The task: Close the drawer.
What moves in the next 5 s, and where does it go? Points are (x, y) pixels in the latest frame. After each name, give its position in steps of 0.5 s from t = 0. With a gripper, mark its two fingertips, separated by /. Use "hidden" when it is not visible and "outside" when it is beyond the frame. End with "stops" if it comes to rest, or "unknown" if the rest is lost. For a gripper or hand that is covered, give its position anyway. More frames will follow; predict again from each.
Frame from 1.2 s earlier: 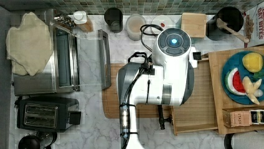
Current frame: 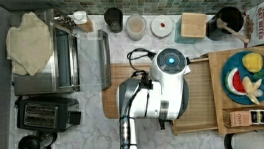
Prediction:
wooden drawer with black handle: (195, 96) (195, 96) (195, 96) (195, 96) (195, 96) (195, 96) (206, 95) (224, 93) (235, 92) (238, 91) (238, 91)
gripper: (159, 85)/(155, 84) (154, 83)/(150, 82) (152, 86)/(148, 85) (148, 92)/(145, 92) (150, 94)/(147, 94) (155, 95)/(152, 96) (168, 94)/(165, 95) (186, 92)/(183, 93) (200, 90)/(197, 91) stops

